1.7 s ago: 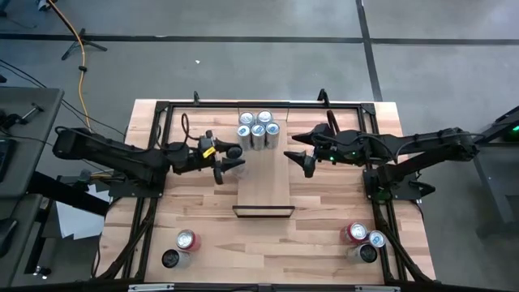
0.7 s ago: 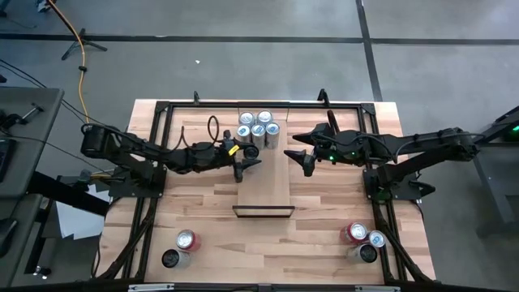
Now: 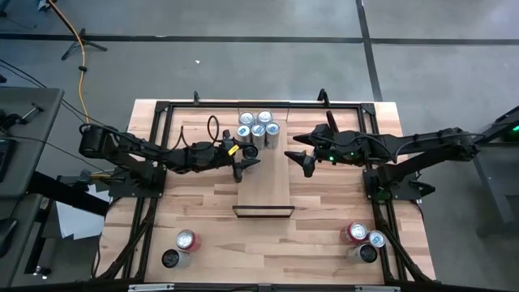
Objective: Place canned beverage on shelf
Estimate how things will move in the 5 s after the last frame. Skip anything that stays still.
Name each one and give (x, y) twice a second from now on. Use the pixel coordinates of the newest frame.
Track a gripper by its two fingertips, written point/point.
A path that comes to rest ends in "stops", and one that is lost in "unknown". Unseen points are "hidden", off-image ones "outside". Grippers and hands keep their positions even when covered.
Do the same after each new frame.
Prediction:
silver can with black lid: (251, 159) (250, 159) (249, 159) (249, 159) (249, 159) (249, 159) (249, 159) (249, 159) (252, 157) (267, 156) (277, 160)
robot's left gripper: (255, 146)/(258, 158) (253, 143)/(259, 159) (252, 134)/(259, 153) (235, 121)/(239, 142) (210, 109)/(207, 127) (211, 110)/(206, 126) (211, 111)/(206, 126) (211, 111)/(207, 126) (211, 111)/(207, 126) (213, 115)/(210, 129) (220, 118)/(219, 132)
robot's right gripper: (285, 152)/(293, 138) (285, 152)/(293, 139) (285, 153)/(292, 140) (276, 136)/(285, 126) (255, 159)/(257, 141) (250, 160)/(251, 143) (248, 162)/(248, 144) (248, 163)/(247, 147) (249, 161)/(250, 148) (263, 164)/(266, 151) (283, 159)/(291, 149)

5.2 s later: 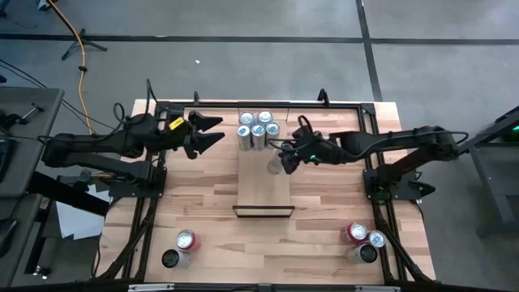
robot's right gripper: (280, 153)/(289, 146) (268, 151)/(279, 143) (264, 154)/(275, 147) (263, 154)/(276, 146) (261, 150)/(271, 138) (296, 152)/(303, 137) (298, 158)/(302, 143) (279, 155)/(280, 140) (276, 152)/(276, 138) (276, 148)/(277, 134) (276, 144)/(279, 129)

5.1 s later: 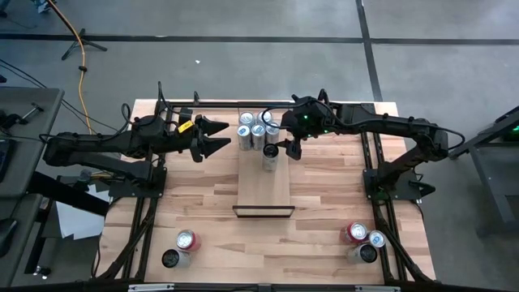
silver can with black lid: (270, 157) (270, 157) (270, 158) (269, 158) (269, 159) (270, 161) (270, 163) (270, 164) (269, 163) (264, 159) (254, 153)
robot's left gripper: (230, 125)/(230, 138) (230, 125)/(230, 138) (230, 125)/(230, 138) (230, 127)/(231, 140) (230, 127)/(231, 140) (230, 127)/(231, 140) (230, 127)/(231, 140) (230, 127)/(231, 140) (230, 127)/(231, 140) (228, 123)/(230, 137) (217, 114)/(216, 128)
robot's right gripper: (276, 144)/(279, 129) (276, 145)/(278, 130) (272, 156)/(271, 142) (269, 157)/(267, 143) (270, 158)/(268, 145) (271, 163)/(268, 149) (270, 162)/(267, 148) (271, 168)/(267, 153) (270, 168)/(267, 155) (261, 158)/(267, 147) (247, 155)/(253, 143)

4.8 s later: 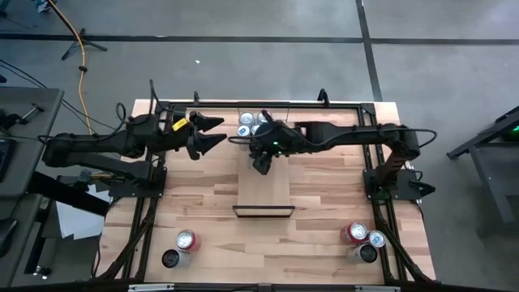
silver can with black lid: (257, 155) (250, 151) (245, 149) stops
robot's left gripper: (225, 120)/(226, 134) (205, 109)/(201, 123) (205, 109)/(201, 123) (205, 109)/(201, 123) (205, 110)/(201, 123) (205, 109)/(202, 124) (206, 108)/(206, 122) (217, 127)/(217, 143) (217, 126)/(217, 143) (221, 129)/(221, 145) (220, 127)/(222, 144)
robot's right gripper: (252, 153)/(258, 142) (241, 151)/(249, 141) (240, 146)/(249, 137) (238, 148)/(249, 136) (242, 152)/(254, 137) (270, 155)/(277, 136) (291, 168)/(298, 153) (291, 161)/(292, 143) (291, 161)/(292, 143) (294, 157)/(294, 139) (325, 210)/(329, 196)

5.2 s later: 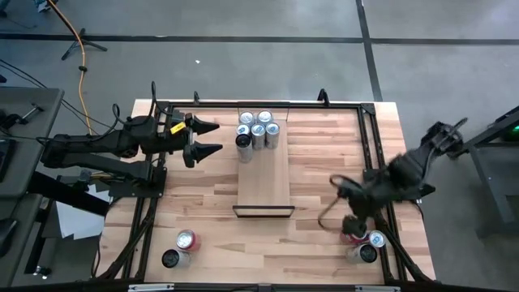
silver can with black lid: (362, 254) hidden hidden hidden hidden hidden hidden (268, 165) (268, 167) stops
robot's left gripper: (220, 127)/(222, 144) (220, 128)/(222, 145) (220, 127)/(222, 145) (220, 128)/(222, 144) (220, 128)/(222, 144) (220, 128)/(222, 144) (222, 131)/(221, 147) (221, 129)/(218, 145) (223, 136)/(226, 151) (237, 164)/(244, 181) (246, 169)/(250, 175)
robot's right gripper: (345, 232)/(354, 215) (366, 259)/(388, 250) (358, 261)/(380, 253) (351, 260)/(373, 253) (352, 259)/(370, 254) (354, 268)/(367, 261) (318, 205)/(328, 197) (280, 169)/(286, 157) (273, 168)/(277, 155) (273, 171)/(276, 158) (273, 174)/(276, 161)

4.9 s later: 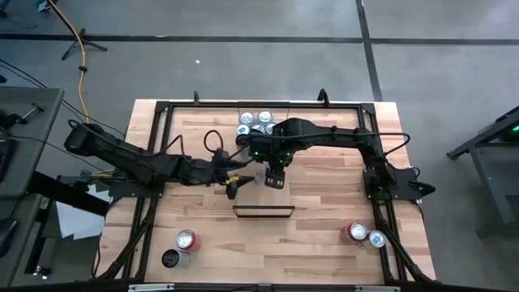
silver can with black lid: (244, 148) (244, 148) (244, 148) (244, 148) (244, 148) (244, 148) (244, 148) (244, 148) (244, 148) (241, 142) (239, 139)
silver can with black lid: (268, 171) (267, 171) (267, 170) (266, 170) (263, 170) (261, 170) stops
robot's left gripper: (247, 166)/(253, 177) (250, 177)/(250, 177) (255, 182)/(255, 182) (258, 185)/(258, 185) (258, 186)/(258, 186) (257, 187)/(257, 187) (258, 188)/(258, 188) (258, 190)/(258, 190) (258, 194)/(258, 194) (248, 204)/(248, 204) (246, 191)/(246, 191)
robot's right gripper: (273, 174)/(276, 161) (272, 175)/(276, 162) (276, 179)/(279, 167) (276, 181)/(279, 168) (272, 182)/(276, 169) (269, 182)/(274, 168) (267, 180)/(272, 167) (266, 180)/(271, 166) (268, 182)/(274, 161) (283, 175)/(286, 152) (295, 173)/(301, 152)

